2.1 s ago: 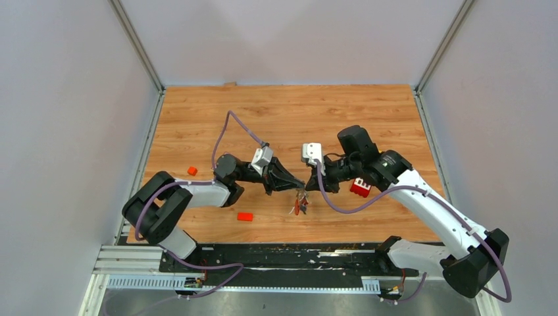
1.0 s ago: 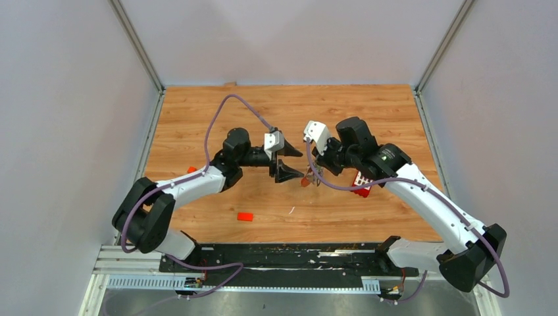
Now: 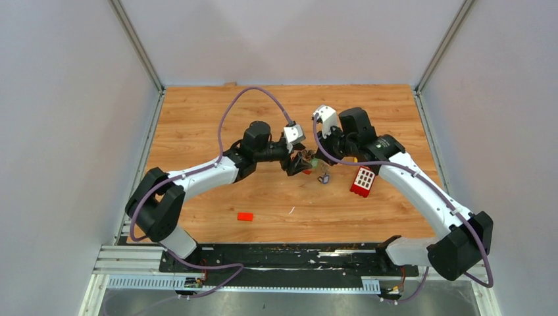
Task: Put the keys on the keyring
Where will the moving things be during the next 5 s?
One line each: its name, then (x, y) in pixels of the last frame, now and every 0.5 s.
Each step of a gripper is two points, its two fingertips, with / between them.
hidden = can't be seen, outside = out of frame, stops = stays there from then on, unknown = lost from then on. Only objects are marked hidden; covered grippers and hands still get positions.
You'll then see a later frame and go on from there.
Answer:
keyring with red handle and keys: (314, 166) (313, 165) (312, 165) (311, 165) (311, 165) (312, 169) (311, 171) (310, 178) (309, 183) stops
robot's left gripper: (306, 149)/(312, 166) (309, 150)/(316, 166) (315, 157)/(315, 157) (314, 158)/(314, 158) (312, 160)/(312, 160) (312, 165)/(312, 165) (308, 167)/(308, 183) (307, 157)/(306, 172) (309, 160)/(308, 171) (314, 162)/(313, 171) (315, 162)/(314, 172)
robot's right gripper: (317, 155)/(318, 155) (316, 154)/(316, 153) (316, 152)/(316, 151) (317, 153)/(318, 153) (316, 156)/(317, 156) (316, 158)/(317, 158) (318, 160)/(318, 160) (317, 167)/(317, 167) (317, 172)/(317, 172) stops

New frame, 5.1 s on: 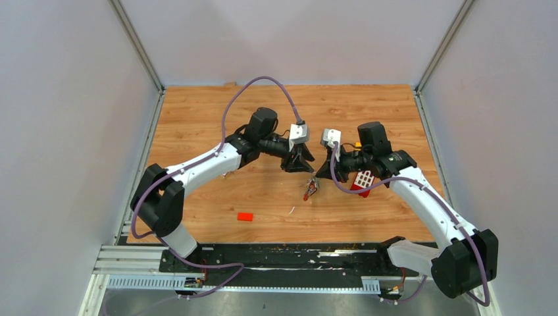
robot's left gripper: (315, 162)/(314, 171) (314, 164)/(313, 173) (314, 166)/(314, 174) (316, 171)/(316, 175) (316, 172)/(316, 176) (316, 175)/(316, 175) (313, 179)/(313, 179) (312, 164)/(312, 164) stops
robot's right gripper: (316, 174)/(317, 174) (318, 174)/(318, 174) (318, 174)/(318, 174) (317, 175)/(317, 174) (317, 176)/(317, 176) (317, 176)/(317, 175) (318, 181)/(320, 171) (318, 186)/(320, 175) (313, 181)/(315, 171) (312, 177)/(313, 169) (312, 176)/(313, 170)

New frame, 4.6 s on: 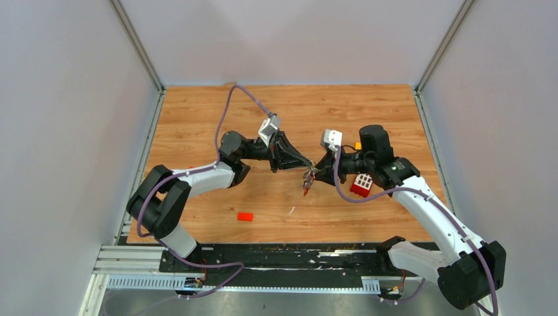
keyring with red handle and keys: (309, 179) (309, 179) (310, 180) (312, 181) (315, 182) (318, 183) (327, 178) (318, 180) (306, 173) (297, 167) (296, 167)
robot's left gripper: (311, 163)/(311, 163) (312, 164)/(312, 164) (312, 164)/(312, 164) (311, 165)/(311, 165) (311, 166)/(311, 166) (314, 171)/(314, 171) (313, 176)/(313, 176) (302, 164)/(303, 174) (255, 134)/(269, 151) (228, 132)/(247, 147) (225, 134)/(244, 149)
robot's right gripper: (312, 177)/(313, 169) (311, 177)/(312, 171) (310, 180)/(311, 170) (309, 174)/(310, 172) (319, 173)/(319, 171) (330, 171)/(331, 170) (341, 167)/(341, 166) (341, 166)/(341, 164) (314, 167)/(313, 166) (297, 163)/(296, 162) (301, 164)/(301, 163)

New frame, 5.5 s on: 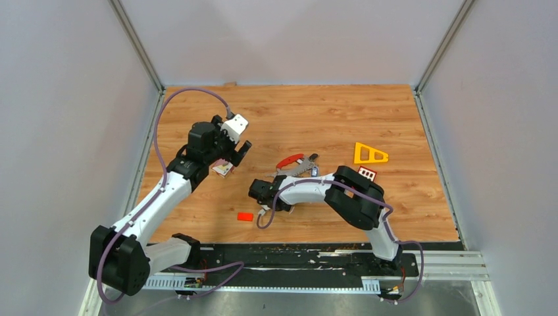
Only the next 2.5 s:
robot's left gripper: (227, 132)/(245, 148) (227, 132)/(245, 148) (225, 123)/(245, 139) (219, 119)/(241, 131) (206, 129)/(230, 141) (201, 132)/(226, 143)
robot's right gripper: (305, 183)/(304, 181) (312, 197)/(306, 182) (312, 189)/(312, 162) (336, 148)/(355, 127) (355, 146)/(382, 134) (361, 142)/(390, 130)

